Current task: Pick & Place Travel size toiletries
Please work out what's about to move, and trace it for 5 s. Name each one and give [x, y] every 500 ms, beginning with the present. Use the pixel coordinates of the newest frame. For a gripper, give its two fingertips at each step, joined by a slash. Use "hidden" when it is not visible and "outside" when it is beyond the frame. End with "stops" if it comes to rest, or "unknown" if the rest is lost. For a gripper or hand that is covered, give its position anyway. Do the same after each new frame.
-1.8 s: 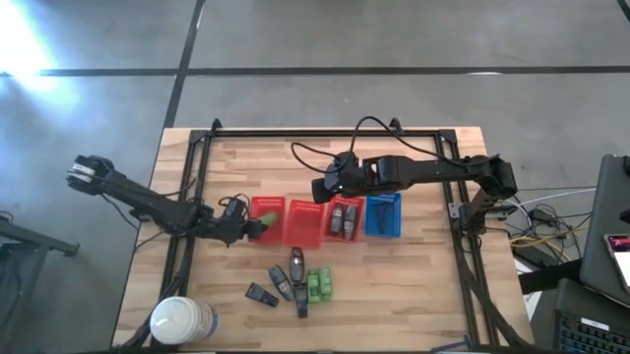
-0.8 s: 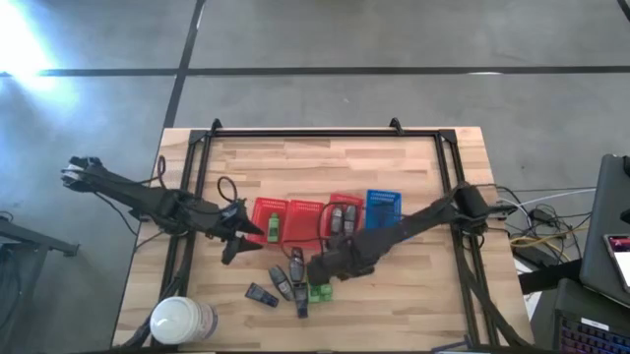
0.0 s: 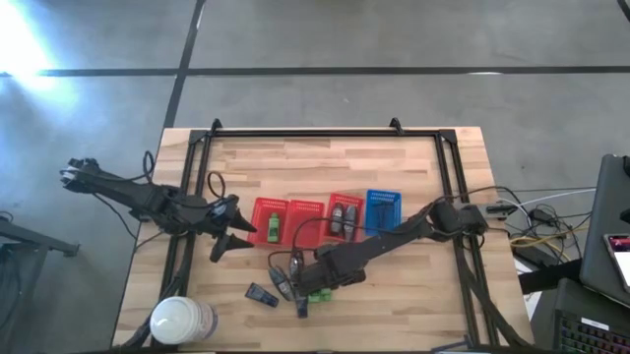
green bottle: [325, 284] hidden hidden [300, 260] [298, 253] [297, 256] [296, 258] [294, 258] [284, 228] [272, 210] [258, 210]
robot's left gripper: [256, 229]/[253, 243] [256, 228]/[253, 242] [256, 228]/[252, 243] [264, 234]/[257, 250] [282, 236]/[276, 251] [295, 243]/[288, 256] [299, 247]/[292, 258] [297, 250]/[294, 256] [292, 232]/[290, 238] [250, 201]/[253, 207] [249, 209]/[252, 216]
robot's right gripper: [319, 287]/[335, 283] [322, 292]/[338, 286] [330, 292]/[336, 284] [311, 274]/[317, 267] [306, 267]/[312, 259] [306, 270]/[311, 262] [305, 272]/[310, 264] [304, 271]/[309, 262] [310, 265]/[319, 251] [335, 228]/[354, 214] [335, 229]/[352, 214]

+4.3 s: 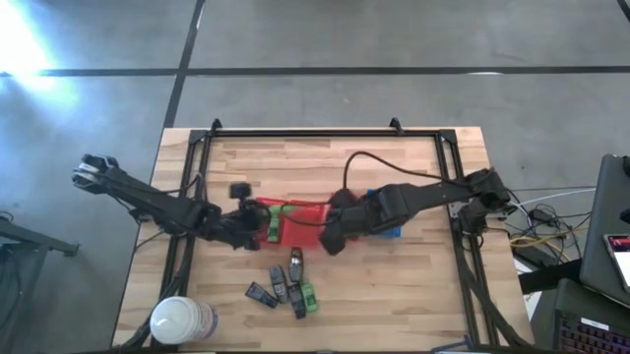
green bottle: [278, 210] [263, 210] [257, 216] [261, 219] stops
robot's left gripper: [270, 205]/[272, 212] [248, 208]/[251, 214] [251, 213]/[254, 219] [253, 214]/[257, 222] [253, 219]/[258, 231] [258, 229]/[256, 244] [249, 235]/[245, 249] [264, 252]/[255, 265] [301, 275]/[291, 285] [318, 289]/[308, 297] [318, 290]/[306, 297]
robot's right gripper: [329, 233]/[346, 219] [334, 229]/[352, 214] [337, 230]/[354, 217] [337, 232]/[355, 218] [335, 233]/[352, 218] [324, 263]/[340, 254] [318, 295]/[337, 288] [329, 259]/[349, 254] [360, 231]/[377, 226] [367, 233]/[384, 225] [367, 235]/[384, 225]

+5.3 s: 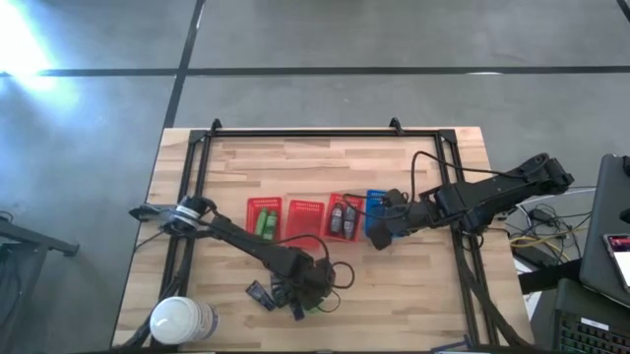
green bottle: [309, 297] hidden [300, 235] [282, 219] [268, 212] [266, 215] stops
robot's left gripper: [317, 290]/[306, 296] [320, 270]/[313, 279] [293, 230]/[294, 241] [276, 218]/[281, 226] [259, 216]/[267, 217] [262, 217]/[274, 217] [287, 241]/[287, 257] [303, 290]/[291, 303] [308, 313]/[294, 322] [308, 312]/[297, 318] [321, 282]/[316, 289]
robot's right gripper: [367, 236]/[384, 225] [367, 236]/[383, 225] [353, 238]/[367, 228] [334, 233]/[347, 228] [331, 229]/[345, 223] [331, 230]/[345, 223] [334, 235]/[347, 227] [343, 241]/[358, 232] [344, 246]/[358, 237] [345, 249]/[359, 240] [348, 242]/[361, 233]

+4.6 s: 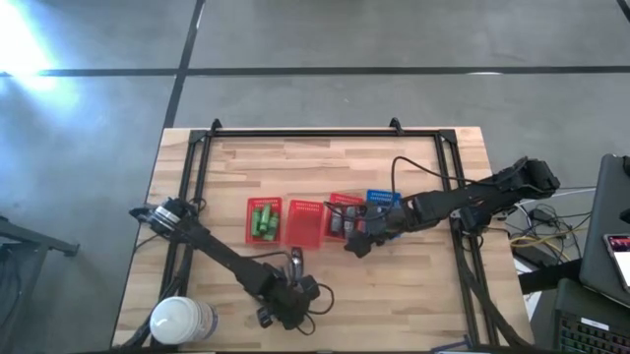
dark tube: hidden hidden [303, 206] [303, 212] [310, 222] stops
dark tube: [260, 295] [260, 295] [260, 295] [260, 295] [260, 295] hidden hidden hidden [297, 220] stops
robot's left gripper: [307, 311]/[299, 315] [322, 273]/[317, 281] [313, 185]/[319, 187] [309, 199]/[316, 200] [310, 208]/[319, 214] [274, 285]/[263, 298] [278, 301]/[268, 313] [273, 304]/[268, 311] [297, 210]/[303, 212] [306, 208]/[314, 210] [301, 245]/[300, 258]
robot's right gripper: [345, 249]/[359, 240] [352, 237]/[365, 228] [364, 210]/[378, 204] stops

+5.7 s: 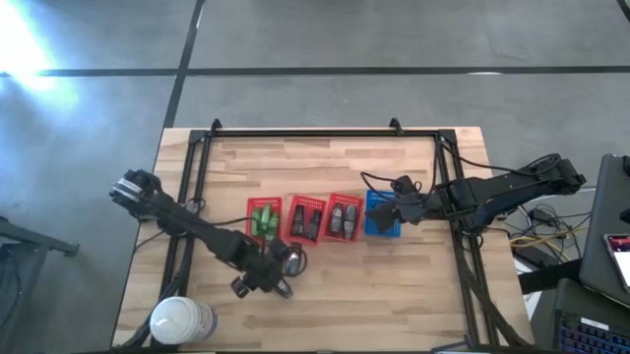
gray bottle: [280, 282] [281, 284] [281, 289] [282, 290] [285, 295] [299, 272] [324, 234] [337, 221] [341, 221] [341, 221] [347, 220]
robot's left gripper: [281, 274]/[270, 284] [282, 277]/[271, 287] [282, 276]/[271, 288] [285, 279]/[274, 291] [288, 284]/[277, 296] [292, 269]/[285, 282] [314, 219]/[315, 234] [331, 215]/[331, 231] [330, 212]/[332, 227] [330, 214]/[331, 229] [319, 211]/[322, 233]
robot's right gripper: [365, 214]/[381, 208] [364, 215]/[380, 208] [360, 223]/[376, 216] [360, 222]/[376, 215] [360, 223]/[376, 215] [359, 234]/[373, 225] [338, 233]/[347, 226] [334, 230]/[342, 224] [335, 228]/[342, 223] [337, 226]/[341, 223] [348, 216]/[352, 214]

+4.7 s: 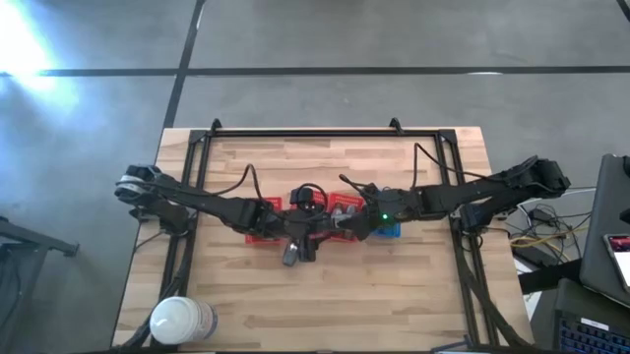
green bottle: hidden [271, 226] [271, 226] [271, 226] [271, 226] hidden [272, 225] [272, 225] [275, 217] stops
robot's left gripper: [330, 212]/[332, 232] [315, 211]/[318, 233] [315, 211]/[318, 232] [315, 209]/[319, 231] [315, 210]/[319, 231] [296, 226]/[304, 245] [288, 250]/[300, 261] [260, 247]/[271, 256] [260, 239]/[266, 244] [275, 244]/[282, 249] [285, 248]/[296, 256]
robot's right gripper: [339, 224]/[342, 221] [353, 221]/[357, 218] [354, 219]/[358, 216] [347, 215]/[353, 212] [340, 199]/[349, 195] [349, 208]/[361, 202] [351, 214]/[366, 206] stops

